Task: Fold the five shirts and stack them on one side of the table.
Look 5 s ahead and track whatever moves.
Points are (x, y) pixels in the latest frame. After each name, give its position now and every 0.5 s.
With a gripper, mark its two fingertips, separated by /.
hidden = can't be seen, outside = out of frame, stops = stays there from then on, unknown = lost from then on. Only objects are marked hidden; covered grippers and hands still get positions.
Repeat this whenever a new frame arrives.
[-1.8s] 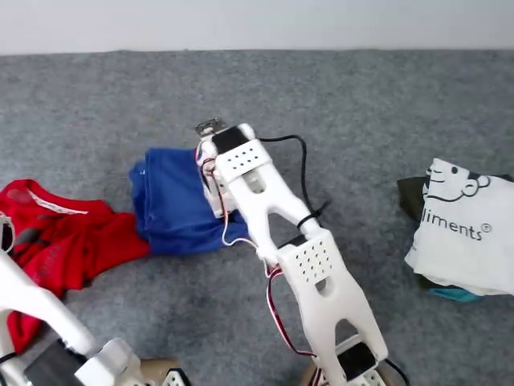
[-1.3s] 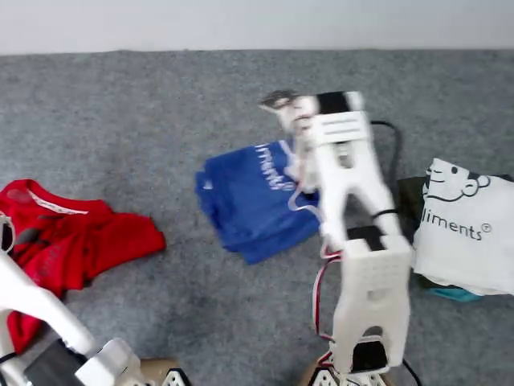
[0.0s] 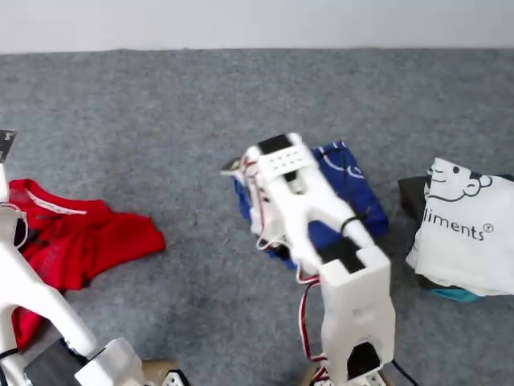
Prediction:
blue shirt: (311, 203) (311, 203) (311, 203) (311, 203) (311, 203) (311, 203) (314, 201) (320, 199) (326, 197) (395, 200) (449, 205)
right gripper: (283, 254)/(290, 248) (284, 221)/(292, 215) (304, 220)/(331, 214) (299, 216)/(334, 217) (305, 221)/(338, 227) (311, 226)/(342, 237) (323, 220)/(348, 231) (338, 207)/(355, 214) (353, 194)/(362, 197) (416, 186)/(423, 187) (474, 193)/(481, 195)

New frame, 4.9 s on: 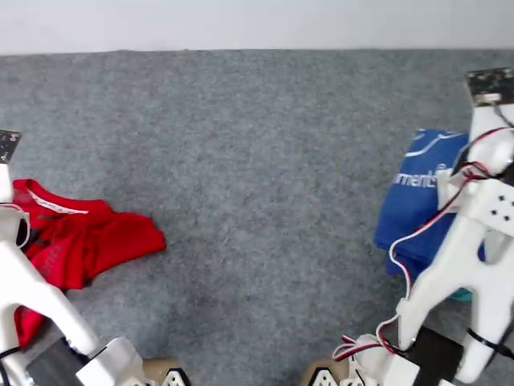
blue shirt: (447, 203) (459, 216) (464, 224) (463, 225) (460, 226) stops
red shirt: (55, 251) (55, 251) (55, 251) (55, 251) (55, 251) (55, 251) (53, 252) (72, 240) (128, 205) (165, 221) (165, 221)
left gripper: (27, 238)/(20, 245) (27, 238)/(20, 245) (27, 238)/(20, 245) (27, 238)/(20, 245) (27, 238)/(20, 245) (50, 245)/(32, 248) (88, 251)/(64, 248) (122, 224)/(114, 222) (195, 173)/(188, 170) (241, 195)/(210, 181) (120, 187)/(86, 183)
right gripper: (469, 188)/(476, 190) (492, 211)/(500, 215) (495, 222)/(504, 231) (443, 207)/(463, 209) (428, 220)/(450, 221) (463, 234)/(486, 236) (452, 240)/(477, 239) (424, 253)/(450, 247) (419, 257)/(445, 249) (417, 257)/(443, 249) (344, 248)/(368, 238)

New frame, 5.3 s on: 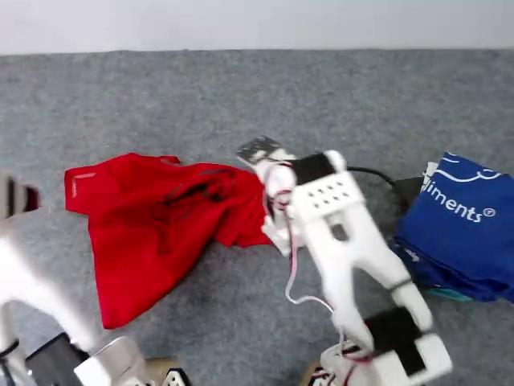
red shirt: (165, 221) (165, 221) (159, 222) (154, 222) (157, 222) (161, 221) (161, 221) (162, 219) (166, 208) (159, 212) (147, 226)
left gripper: (37, 199)/(2, 201) (6, 239)/(0, 243) (21, 244)/(0, 247) (35, 250)/(0, 251) (78, 274)/(42, 273) (121, 298)/(85, 295) (130, 306)/(108, 305) (119, 300)/(112, 302) (64, 239)/(58, 240) (26, 181)/(22, 185) (22, 221)/(18, 225)
right gripper: (284, 241)/(307, 228) (262, 224)/(284, 211) (243, 226)/(261, 215) (225, 228)/(237, 219) (246, 217)/(255, 210) (267, 206)/(273, 200) (271, 203)/(277, 199) (271, 203)/(277, 199) (274, 202)/(281, 197) (259, 186)/(269, 179) (201, 186)/(212, 177)

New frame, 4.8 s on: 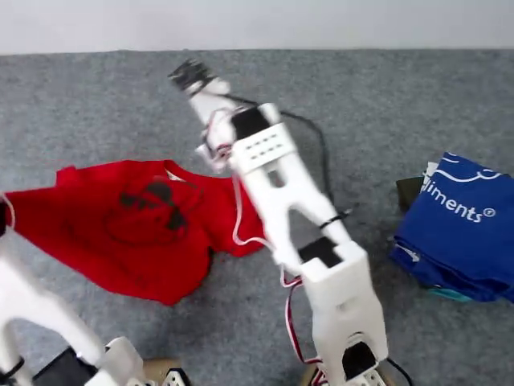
red shirt: (145, 225) (153, 229) (172, 237) (196, 241) (196, 241) (201, 246) (212, 248) stops
left gripper: (5, 205)/(1, 210) (40, 237)/(35, 240) (48, 239)/(43, 241) (80, 245)/(75, 247) stops
right gripper: (220, 170)/(233, 161) (193, 208)/(202, 201) (249, 241)/(255, 235) (275, 246)/(282, 240) (229, 203)/(236, 197) (260, 225)/(267, 220) (274, 222)/(281, 217) (220, 187)/(227, 181) (198, 188)/(204, 183) (207, 190)/(213, 184) (224, 192)/(231, 186)

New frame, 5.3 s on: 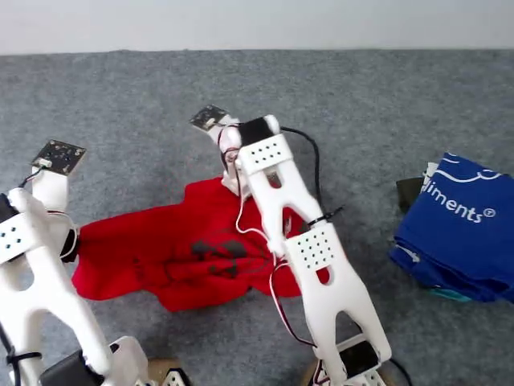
red shirt: (214, 248) (214, 256) (214, 256) (214, 256) (214, 256) (219, 226) (223, 181) (218, 112) (241, 109) (257, 201) (269, 189)
left gripper: (80, 245)/(75, 247) (81, 249)/(76, 250) (81, 249)/(76, 250) (81, 249)/(76, 250) (81, 249)/(76, 250) (84, 196)/(78, 196) (84, 120)/(77, 119) (66, 21)/(59, 17) (27, 6)/(19, 2) (40, 78)/(37, 68) (148, 129)/(144, 123)
right gripper: (243, 194)/(249, 188) (263, 219)/(271, 213) (251, 196)/(268, 187) (247, 197)/(262, 188) (244, 198)/(256, 190) (271, 139)/(280, 133) (307, 67)/(315, 63) (356, 6)/(364, 2) (447, 2)/(459, 2) (472, 31)/(487, 28) (381, 37)/(388, 33)

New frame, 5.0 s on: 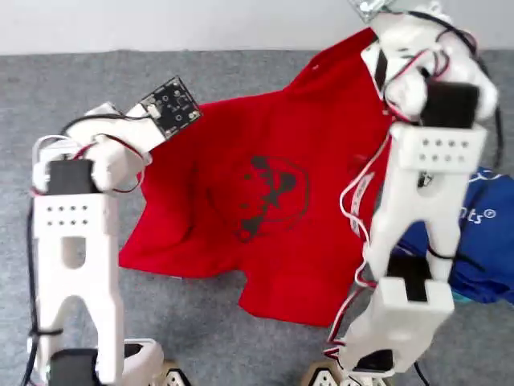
red shirt: (269, 189) (257, 176) (251, 180) (248, 197) (247, 215) (244, 217) (241, 219) (241, 219) (237, 220) (232, 221) (231, 221)
left gripper: (148, 129)/(144, 123) (147, 95)/(143, 90) (144, 102)/(140, 98) (140, 137)/(136, 133) (126, 168)/(123, 162) (122, 189)/(118, 182) (115, 205)/(108, 192) (125, 187)/(107, 170) (133, 205)/(116, 192) (123, 215)/(108, 203) (124, 197)/(108, 188)
right gripper: (381, 37)/(388, 33) (365, 26)/(372, 22) (356, 53)/(363, 49) (352, 106)/(359, 102) (344, 160)/(350, 155) (335, 214)/(341, 209) (328, 255)/(337, 247) (316, 224)/(334, 211) (316, 224)/(331, 215) (317, 219)/(331, 211) (308, 189)/(323, 181)

